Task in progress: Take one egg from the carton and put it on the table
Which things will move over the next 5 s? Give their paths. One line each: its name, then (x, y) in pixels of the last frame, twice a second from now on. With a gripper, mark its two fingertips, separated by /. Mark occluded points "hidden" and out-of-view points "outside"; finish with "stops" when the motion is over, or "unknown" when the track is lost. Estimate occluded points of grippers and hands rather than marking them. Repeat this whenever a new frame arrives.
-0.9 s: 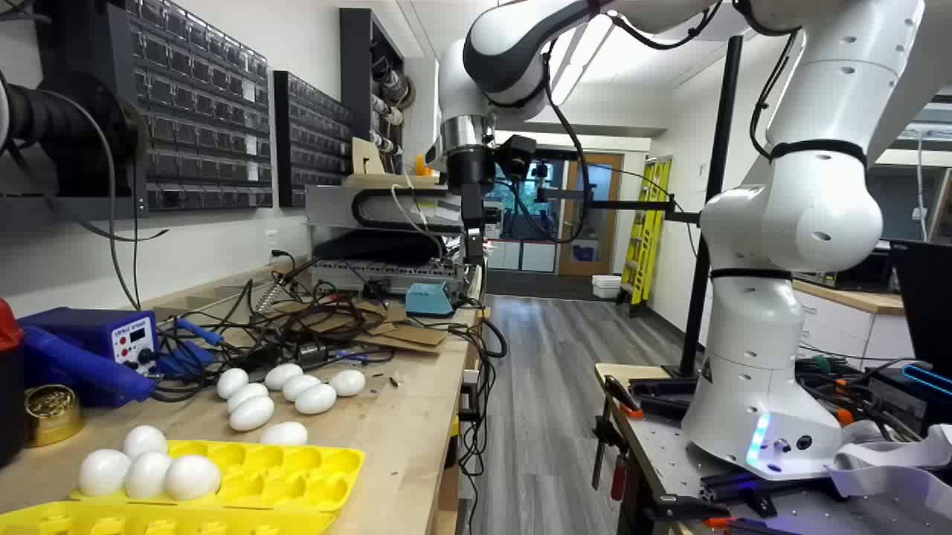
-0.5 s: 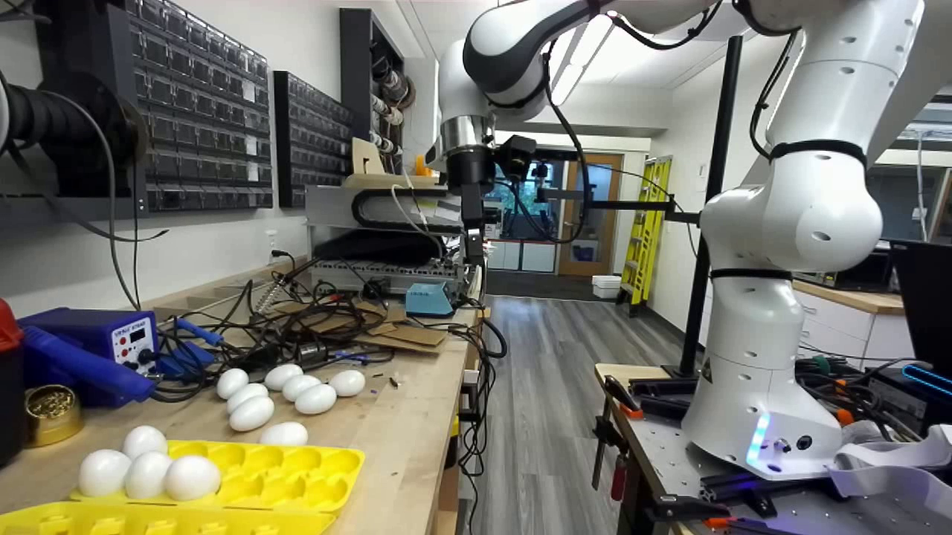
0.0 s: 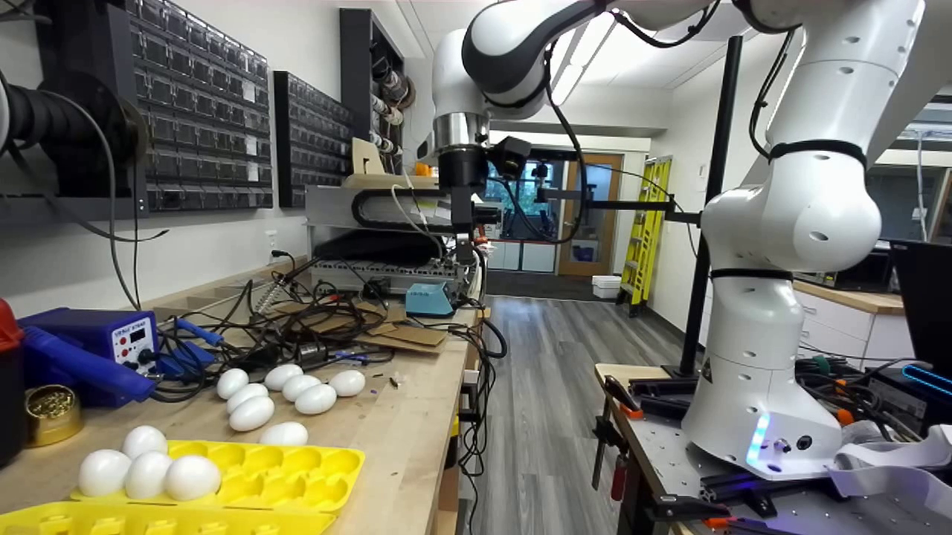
gripper: (466, 264)/(464, 261) (432, 271)/(427, 277) (384, 295)/(376, 312) (348, 305)/(336, 326) (348, 305)/(335, 326) (339, 324)/(329, 350) (301, 347)/(288, 379) (265, 375)/(248, 412) (232, 394)/(209, 436) (217, 416)/(190, 462) (211, 435)/(185, 481)

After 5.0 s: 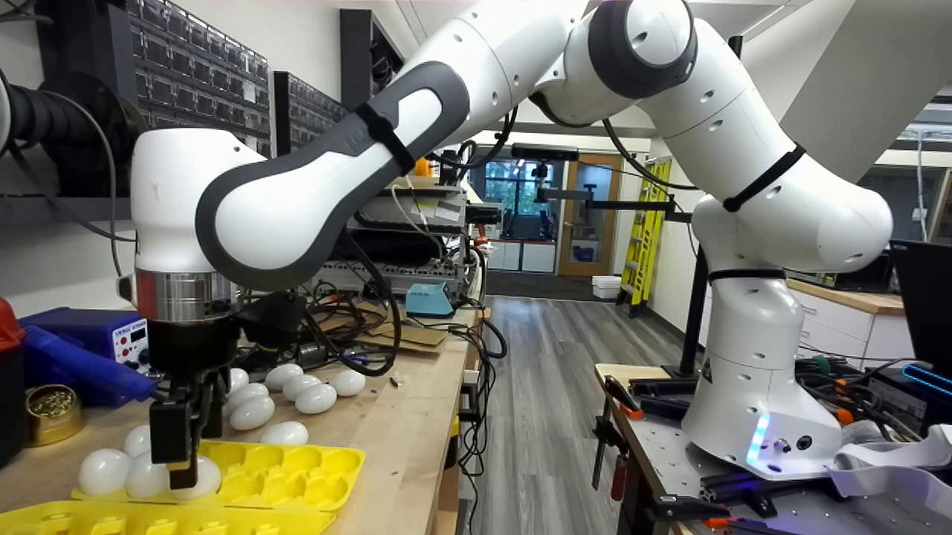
white egg: (192, 479) (192, 480) (189, 478) (187, 475) (190, 431) (223, 380) (268, 372) (310, 384) (335, 398) (347, 408) (344, 413)
gripper: (211, 435)/(185, 481) (213, 464)/(198, 493) (204, 467)/(188, 494) (203, 463)/(187, 490) (206, 417)/(189, 438) (235, 362)/(220, 378) (286, 357)/(274, 371) (320, 370)/(311, 385) (344, 385)/(336, 401) (358, 394)/(351, 411) (363, 399)/(357, 416)

